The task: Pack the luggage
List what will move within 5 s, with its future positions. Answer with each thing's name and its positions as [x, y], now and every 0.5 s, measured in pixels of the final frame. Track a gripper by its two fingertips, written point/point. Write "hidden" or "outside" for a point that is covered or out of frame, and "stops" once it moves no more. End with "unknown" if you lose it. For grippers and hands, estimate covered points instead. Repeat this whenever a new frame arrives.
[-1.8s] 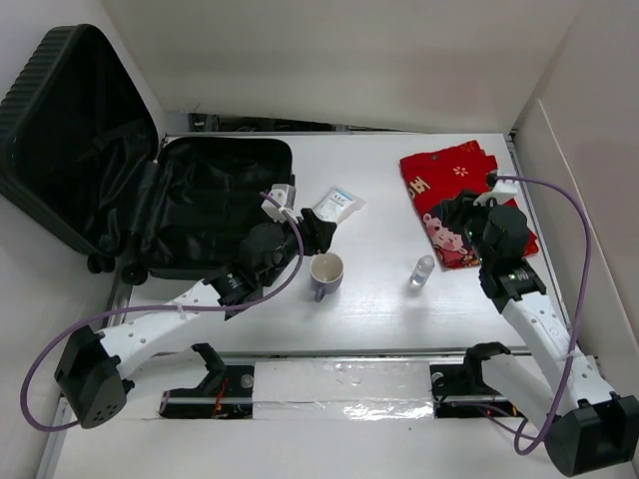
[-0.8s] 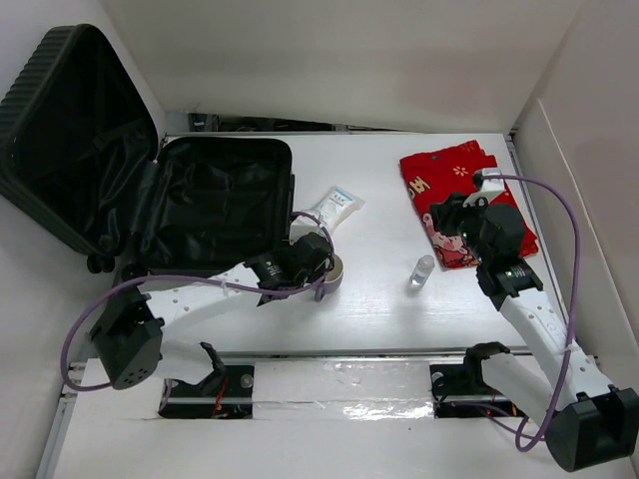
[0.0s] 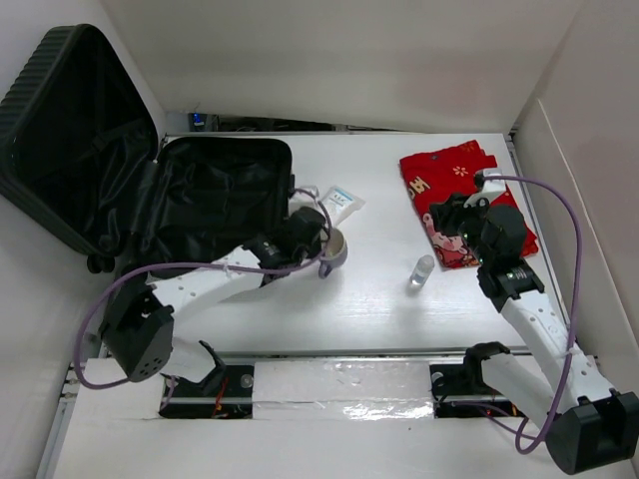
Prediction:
purple mug: [330, 250] [251, 155] [257, 189] [250, 203] [240, 212] [234, 215] stops
white tissue packet: [332, 212] [332, 212] [332, 212] [332, 212] [332, 212] [332, 212] [330, 210] [327, 207] [182, 166] [188, 171] [193, 175]
robot's left gripper: [314, 240]/[319, 240] [234, 156]/[238, 153] [241, 191]/[245, 189] [232, 200]/[236, 197] [199, 215]/[221, 196] [295, 152]/[304, 151] [323, 209]/[348, 215] [335, 202]/[339, 203] [215, 127]/[230, 121] [291, 165]/[307, 164] [398, 230]/[428, 247]
robot's right gripper: [431, 202]/[441, 201] [431, 202]/[441, 201] [430, 202]/[440, 201] [428, 203]/[439, 201] [425, 204]/[436, 202] [430, 203]/[430, 203] [440, 200]/[449, 200] [441, 200]/[450, 200] [437, 202]/[446, 201] [444, 201]/[444, 201] [476, 198]/[506, 207]

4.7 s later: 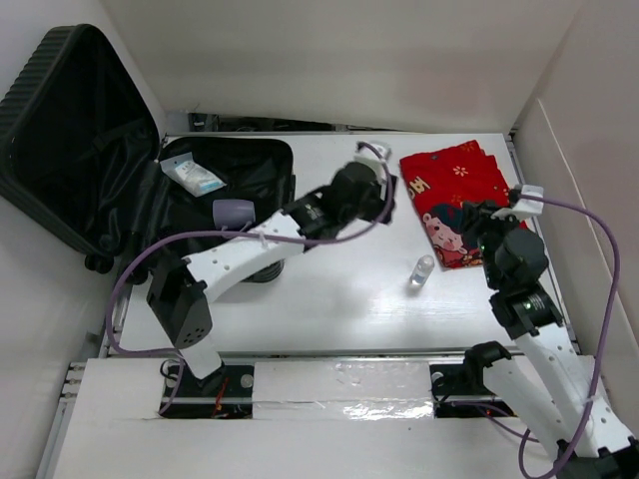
small clear bottle: [421, 271] hidden hidden hidden [250, 170] [253, 178] hidden [255, 172] stops
robot's left gripper: [370, 196]/[394, 204] [406, 250]/[433, 269] [422, 261]/[434, 270] [341, 185]/[356, 188] [238, 170]/[252, 164] [229, 168]/[256, 157] [317, 150]/[334, 148] [346, 240]/[362, 244] [343, 236]/[361, 240] [340, 235]/[356, 240] [331, 239]/[347, 244]
robot's right gripper: [467, 199]/[476, 200] [478, 201]/[507, 210] [474, 201]/[502, 209] [461, 200]/[489, 206] [450, 202]/[477, 205] [448, 204]/[463, 205] [447, 210]/[457, 212] [427, 205]/[442, 206] [411, 208]/[423, 207] [415, 204]/[419, 204] [420, 204]/[420, 204]

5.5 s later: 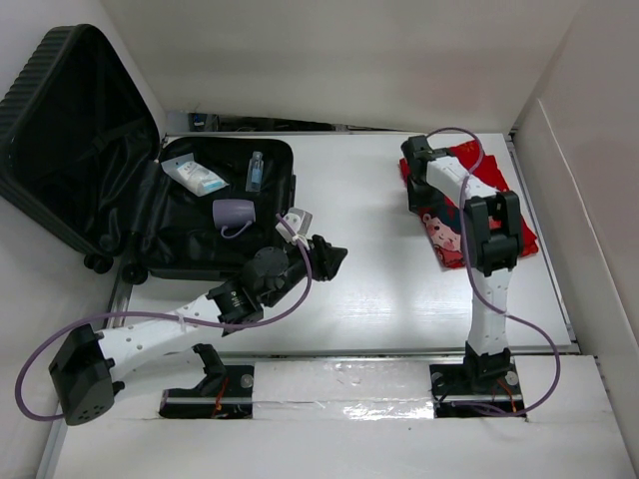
folded red cartoon cloth: [465, 205] [451, 209] [441, 210] [430, 212] [420, 214] [418, 212] [410, 213] [298, 175] [235, 203] [224, 208] [222, 209]
robot's left gripper: [331, 243]/[346, 249] [330, 242]/[347, 248] [329, 243]/[348, 247] [367, 244]/[373, 244] [364, 229]/[387, 226] [383, 220]/[397, 216] [375, 209]/[378, 208] [271, 137]/[275, 135] [188, 210]/[191, 207] [148, 221]/[168, 204] [61, 230]/[70, 211]
robot's right gripper: [425, 213]/[439, 212] [411, 217]/[411, 217] [378, 198]/[399, 196] [428, 214]/[448, 216] [425, 218]/[450, 219] [428, 217]/[452, 217] [426, 223]/[449, 221] [430, 222]/[453, 220] [424, 226]/[446, 224] [421, 229]/[442, 225] [421, 232]/[421, 232]

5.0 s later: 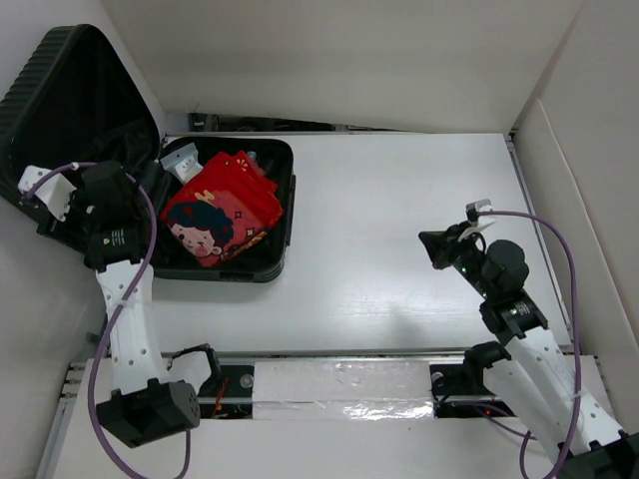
white tissue packet: [189, 168] [196, 166] [205, 163] [217, 162] [217, 162] [218, 163] [218, 163] [218, 163] [215, 159] [216, 156] hidden
small clear bottle: [252, 170] [258, 164] [266, 157] hidden hidden hidden hidden hidden hidden hidden hidden
folded red cartoon cloth: [222, 209] [235, 203] [251, 196] [267, 190] [268, 190] [270, 190] [270, 190] [270, 190] [264, 187] [256, 190] [245, 202]
black hard-shell suitcase: [142, 168] [165, 166] [192, 164] [202, 164] [189, 169] [177, 174] [178, 174] [179, 173] [192, 164] [224, 166] [232, 187]
robot's left gripper: [58, 234]/[68, 212] [53, 221]/[57, 215] [135, 210]/[140, 207] [203, 213]/[207, 212] [193, 214]/[204, 210] [125, 240]/[151, 217] [112, 253]/[137, 230] [103, 240]/[116, 227] [127, 212]/[133, 207] [236, 216]/[242, 215] [272, 220]/[295, 221]
robot's right gripper: [420, 232]/[420, 232] [408, 237]/[416, 233] [393, 242]/[401, 238] [377, 245]/[393, 239] [340, 209]/[362, 203] [336, 212]/[345, 209] [338, 210]/[339, 209] [337, 210]/[339, 209] [329, 210]/[331, 209] [309, 223]/[312, 221] [311, 251]/[325, 244]

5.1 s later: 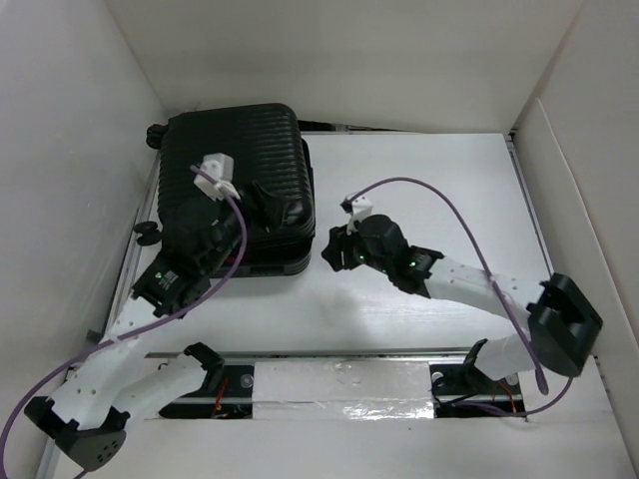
folded red cartoon cloth: [243, 205] [243, 205] [246, 204] [256, 204] hidden hidden hidden hidden hidden hidden hidden
black hard-shell suitcase: [234, 191] [234, 191] [238, 191] [266, 191] [314, 187] [316, 187] [316, 187] [323, 198] [329, 208] [334, 211] [335, 211]
robot's left gripper: [261, 198]/[285, 197] [139, 152]/[147, 143] [132, 212]/[139, 204] [195, 230]/[203, 224] [301, 260]/[318, 259] [209, 101]/[230, 86] [205, 157]/[221, 145] [231, 192]/[247, 180] [255, 263]/[271, 253] [258, 264]/[272, 257] [272, 264]/[274, 263]
robot's right gripper: [324, 250]/[338, 243] [354, 237]/[354, 237] [363, 237]/[363, 237] [384, 226]/[386, 225] [409, 244]/[420, 243] [411, 225]/[413, 225] [406, 206]/[415, 207] [404, 183]/[417, 185] [385, 154]/[400, 153] [405, 131]/[423, 130] [376, 266]/[376, 266]

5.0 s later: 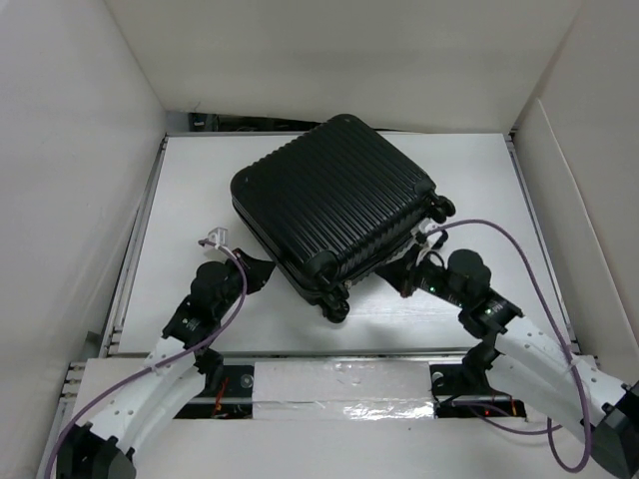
black hard-shell suitcase: [335, 211] [336, 211] [332, 199] [330, 193] [330, 193] [330, 193] [330, 193] [330, 193] [331, 193] [335, 194] [347, 196]
robot's left gripper: [272, 264]/[274, 263] [298, 289]/[300, 290] [330, 298]/[333, 298] [347, 300]/[356, 304] [358, 279]/[376, 289] [359, 281]/[377, 290] [363, 277]/[382, 286] [365, 276]/[385, 285] [366, 275]/[385, 283] [380, 280]/[396, 287] [379, 282]/[397, 289]
robot's right gripper: [376, 266]/[376, 266] [425, 236]/[425, 236] [428, 182]/[428, 182] [423, 204]/[423, 204] [381, 248]/[387, 245] [386, 248]/[387, 247] [378, 263]/[385, 257] [373, 258]/[380, 251] [375, 257]/[375, 257] [376, 265]/[377, 264] [379, 266]/[380, 266]

